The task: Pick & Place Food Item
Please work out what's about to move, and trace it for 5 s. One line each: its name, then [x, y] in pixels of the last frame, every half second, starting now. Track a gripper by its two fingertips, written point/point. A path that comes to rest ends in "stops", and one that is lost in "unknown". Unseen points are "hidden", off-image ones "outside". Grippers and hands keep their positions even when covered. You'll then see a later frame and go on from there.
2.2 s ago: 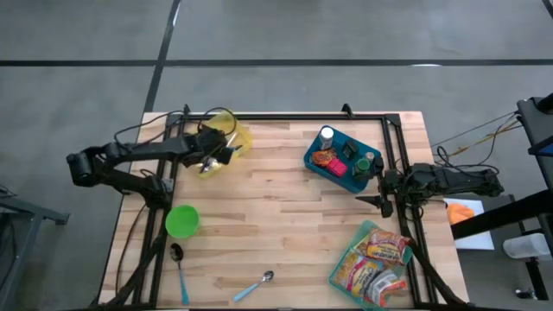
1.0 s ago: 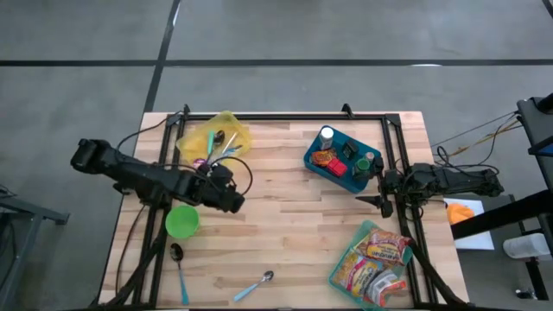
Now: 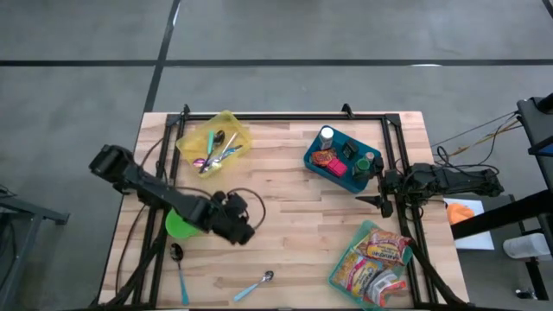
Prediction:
robot's left gripper: [245, 211]/[249, 217] [251, 239]/[258, 248] [251, 262]/[258, 273] [252, 276]/[258, 287] [255, 275]/[261, 287] [254, 273]/[260, 285] [250, 265]/[256, 276] [246, 252]/[253, 261] [248, 255]/[257, 264] [251, 259]/[254, 262] [252, 260]/[253, 260]

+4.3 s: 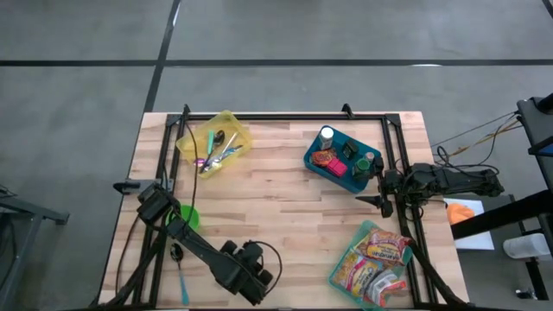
robot's left gripper: [250, 258]/[256, 263] [252, 260]/[253, 260] [252, 260]/[253, 260] [252, 260]/[252, 260] [252, 259]/[252, 259] [252, 256]/[252, 256] [252, 257]/[252, 257] [257, 248]/[266, 256] [257, 243]/[267, 253] [257, 244]/[265, 252] [259, 246]/[263, 250]

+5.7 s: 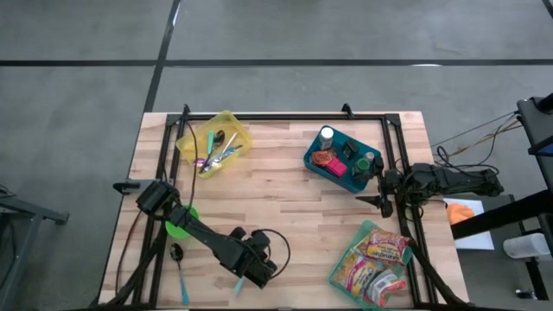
small spoon with light blue handle: [245, 276] [245, 275] [245, 275] [245, 275] [246, 275] [246, 276] [241, 271] [241, 271] [241, 271] [242, 268] [240, 264]
robot's left gripper: [259, 247]/[263, 251] [259, 247]/[265, 254] [248, 252]/[259, 260] [252, 249]/[264, 256] [248, 251]/[259, 257] [248, 251]/[255, 255] [249, 252]/[254, 255] [249, 252]/[254, 255] [250, 252]/[255, 255] [247, 247]/[252, 250] [246, 247]/[251, 249]

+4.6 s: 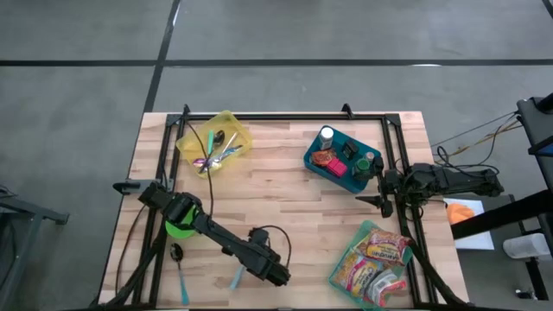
small spoon with light blue handle: [242, 268] [239, 263] [239, 263] [239, 263] [239, 262] hidden hidden hidden hidden hidden [218, 149]
robot's left gripper: [247, 247]/[252, 249] [247, 247]/[251, 249] [249, 248]/[249, 248] [252, 249]/[252, 249] [255, 247]/[255, 247] [255, 233]/[255, 233] [247, 190]/[247, 190] [232, 159]/[232, 159] [227, 143]/[227, 143] stops

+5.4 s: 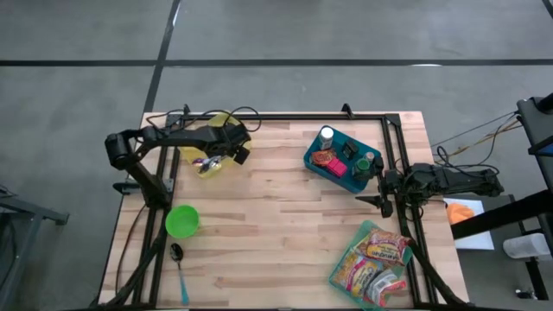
robot's left gripper: [226, 142]/[231, 146] [219, 138]/[226, 143] [210, 164]/[219, 169] [196, 198]/[206, 200] [185, 235]/[196, 234] [184, 262]/[195, 260] [178, 286]/[189, 283] [173, 274]/[184, 272] [175, 268]/[186, 267] [184, 265]/[194, 263] [199, 260]/[209, 259]

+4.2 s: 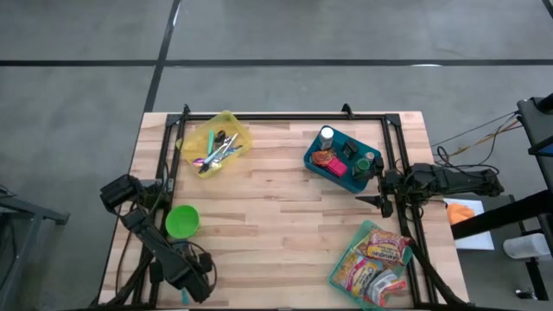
large spoon with teal handle: [180, 272] hidden hidden [200, 266] [202, 266] [204, 266] [204, 265] [204, 266] [205, 266] [209, 244] [212, 196]
robot's left gripper: [178, 267]/[188, 265] [188, 264]/[197, 263] [200, 258]/[210, 257] [199, 257]/[209, 257] [201, 255]/[211, 256] [203, 256]/[210, 256] [208, 256]/[209, 256] [208, 256]/[209, 256] [209, 256]/[209, 256] [213, 238]/[213, 238] [222, 189]/[222, 189]

